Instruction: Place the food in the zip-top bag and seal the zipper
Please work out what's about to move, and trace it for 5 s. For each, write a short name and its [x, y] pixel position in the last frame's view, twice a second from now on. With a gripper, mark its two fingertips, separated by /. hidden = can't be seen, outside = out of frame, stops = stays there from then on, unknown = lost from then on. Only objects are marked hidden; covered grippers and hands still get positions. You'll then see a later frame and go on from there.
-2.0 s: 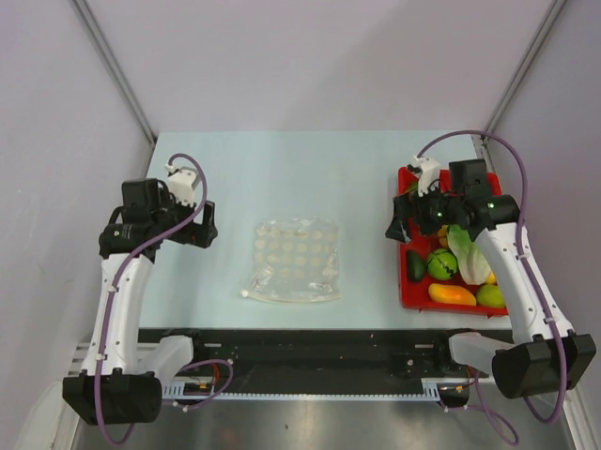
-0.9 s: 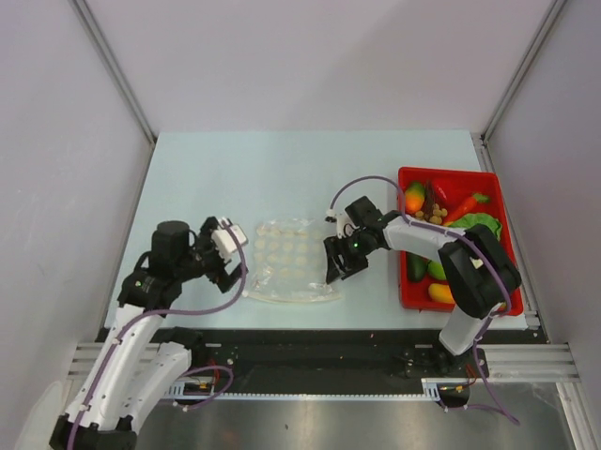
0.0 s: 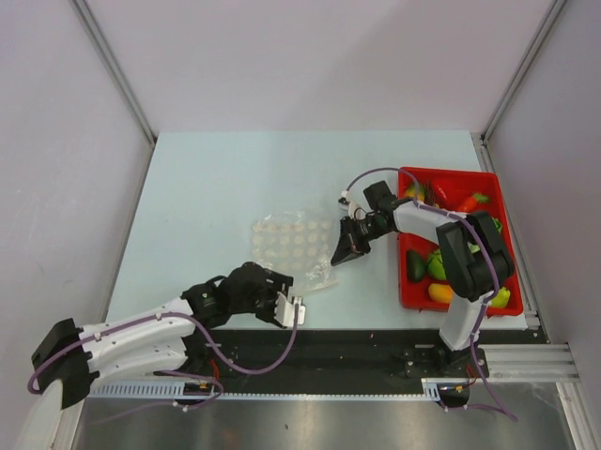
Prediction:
clear dotted zip-top bag: [293, 254] [295, 250] [294, 244] [294, 235] [295, 224] [291, 221] [289, 220] [297, 226] [299, 239] stops
robot's left gripper: [289, 279]/[286, 305] [290, 283]/[289, 293] [302, 258]/[302, 258] [310, 224]/[310, 224] [307, 214]/[307, 214] [298, 208]/[298, 208] [302, 206]/[302, 206] [266, 193]/[266, 193] [277, 220]/[277, 220] [293, 219]/[293, 219] [296, 222]/[296, 222]
robot's right gripper: [332, 263]/[332, 263] [333, 262]/[333, 262] [329, 215]/[343, 218] [346, 204]/[362, 206] [334, 207]/[336, 207] [327, 203]/[341, 204] [318, 215]/[327, 216] [345, 204]/[345, 204] [345, 226]/[355, 223] [423, 170]/[453, 170] [465, 202]/[499, 204]

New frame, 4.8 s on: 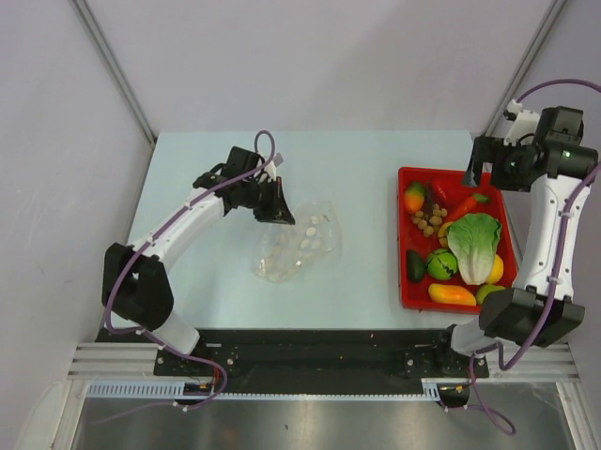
clear dotted zip-top bag: [299, 241] [299, 240] [298, 240] [297, 241] [309, 236] [329, 233] [337, 233] [336, 236] [336, 239] [337, 245] [333, 250]
green lettuce head: [473, 247] [473, 247] [474, 237] [475, 227] [436, 187] [367, 162] [333, 174] [332, 203] [333, 228] [335, 241] [330, 245]
robot's left gripper: [294, 222]/[294, 222] [297, 222]/[297, 222] [297, 222]/[297, 222] [299, 222]/[299, 222] [305, 222]/[305, 222] [323, 202]/[323, 202] [320, 210]/[320, 210] [316, 212]/[316, 212] [315, 215]/[315, 215] [311, 213]/[311, 213] [308, 217]/[308, 217]
robot's right gripper: [463, 183]/[498, 185] [466, 215]/[500, 216] [451, 231]/[481, 232] [467, 219]/[467, 219] [457, 167]/[457, 167] [375, 128]/[375, 128] [338, 142]/[338, 142] [335, 192]/[335, 192] [329, 214]/[329, 214] [327, 235]/[329, 233] [322, 238]/[322, 238]

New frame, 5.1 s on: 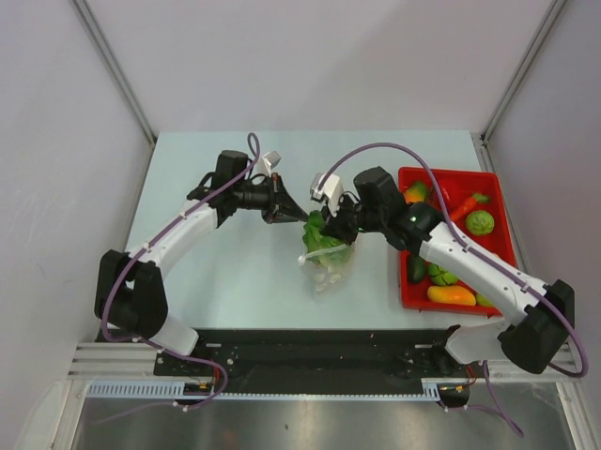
green lettuce head: [327, 242] [326, 256] [325, 253] [324, 250] [323, 250] [321, 248] [320, 248] [320, 248] [319, 249] [322, 253] [324, 254]
yellow apple: hidden [440, 239] hidden [440, 239] [440, 239] [441, 239] [443, 238] [361, 195] [321, 213] [324, 230] [326, 235]
robot's right gripper: [321, 231]/[321, 231] [318, 259]/[318, 253] [321, 249]/[330, 212] [407, 190]/[437, 181] [430, 223]/[458, 219] [429, 238]/[456, 234] [436, 240]/[453, 237] [359, 199]/[375, 181] [316, 227]/[322, 202] [331, 237]/[333, 213] [329, 247]/[337, 217]

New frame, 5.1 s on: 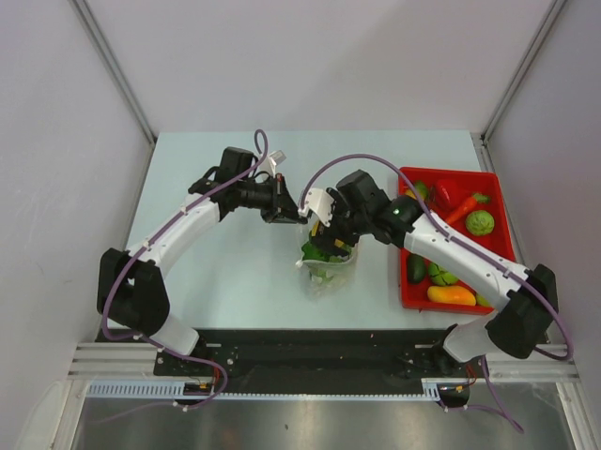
yellow apple: [327, 235] [324, 231] [328, 228] stops
dark green avocado: [415, 267] [415, 267] [415, 267] [416, 267] [419, 266] [404, 237] [356, 217] [318, 239] [310, 244] [315, 244] [314, 250]
robot's right gripper: [326, 251]/[335, 219] [344, 228]/[362, 198] [416, 245]/[437, 235] [408, 261]/[422, 256] [409, 266]/[418, 264] [413, 239]/[425, 235] [327, 203]/[336, 191] [304, 243]/[311, 230] [309, 254]/[323, 227] [346, 226]/[368, 213] [349, 243]/[349, 243]

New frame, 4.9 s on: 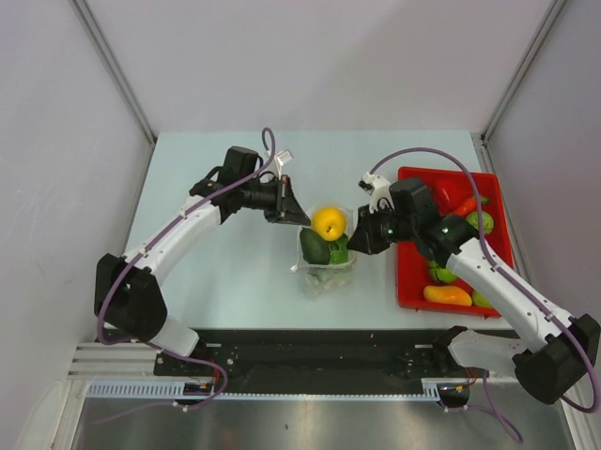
clear dotted zip-top bag: [327, 250] [328, 253] [331, 252] [328, 252] [329, 251] [333, 253] [334, 253] [334, 253] [333, 252] [340, 246] [353, 241]
green lettuce head: [329, 253] [329, 257] [333, 257] [332, 255] [333, 254] [336, 258] [338, 259] [339, 259] [338, 257] [345, 253] [356, 248]
yellow apple: [329, 223] [325, 233] [325, 235] [318, 235] [316, 235] [313, 237] [313, 237] [313, 238] [312, 236] [331, 230] [348, 223]
dark green avocado: [315, 247] [311, 260] [316, 262] [312, 262] [311, 262] [308, 265] [307, 265] [306, 265] [308, 266] [315, 258] [328, 246]
robot's left gripper: [310, 223]/[310, 223] [309, 227]/[309, 227] [312, 230]/[314, 231] [305, 206]/[311, 232] [323, 218]/[323, 245] [316, 227]/[316, 245] [321, 224]/[321, 244] [319, 224]/[314, 251] [315, 228]/[311, 247] [332, 220]/[338, 238] [347, 207]/[360, 218]
robot's right gripper: [348, 245]/[349, 245] [340, 244]/[357, 234] [350, 226]/[350, 226] [349, 226]/[349, 226] [347, 223]/[347, 223] [345, 224]/[345, 224] [344, 223]/[344, 223] [342, 225]/[342, 225] [342, 222]/[342, 222] [349, 214]/[349, 214] [357, 211]/[357, 211]

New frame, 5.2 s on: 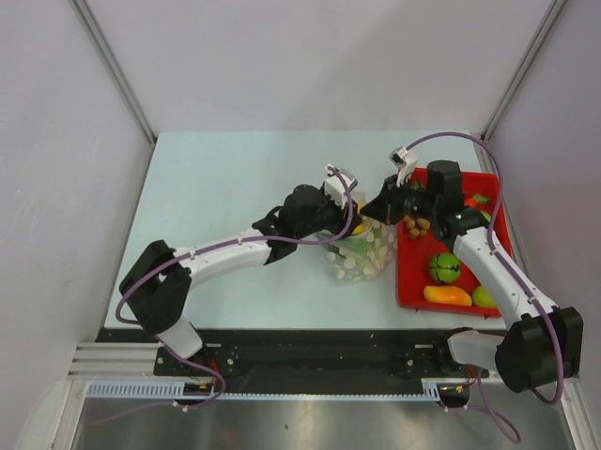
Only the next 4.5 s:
clear dotted zip-top bag: [357, 240] [356, 247] [354, 250] [354, 248] [352, 247] [349, 247] [341, 247] stops
green lettuce head: [360, 247] [362, 251] [361, 251] [359, 248] [357, 246] [355, 245] [348, 244] [344, 244] stops
yellow apple: [352, 220] [344, 237] [332, 240] [325, 232] [322, 232] [319, 235] [314, 245] [323, 251] stops
dark green avocado: [332, 242] [328, 256] [325, 262] [326, 259] [324, 257] [322, 258] [320, 263] [327, 268] stops
robot's left gripper: [351, 207]/[364, 219] [340, 222]/[346, 238] [329, 226]/[334, 251] [314, 197]/[326, 226] [310, 204]/[321, 221] [311, 208]/[319, 221] [309, 214]/[316, 225] [313, 235]/[313, 235] stops
robot's right gripper: [361, 210]/[361, 210] [364, 212]/[364, 212] [363, 214]/[363, 214] [362, 210]/[362, 210] [356, 213]/[356, 213] [350, 218]/[350, 218] [346, 218]/[346, 218] [359, 217]/[375, 198] [432, 225]/[458, 222] [453, 225]/[477, 226]

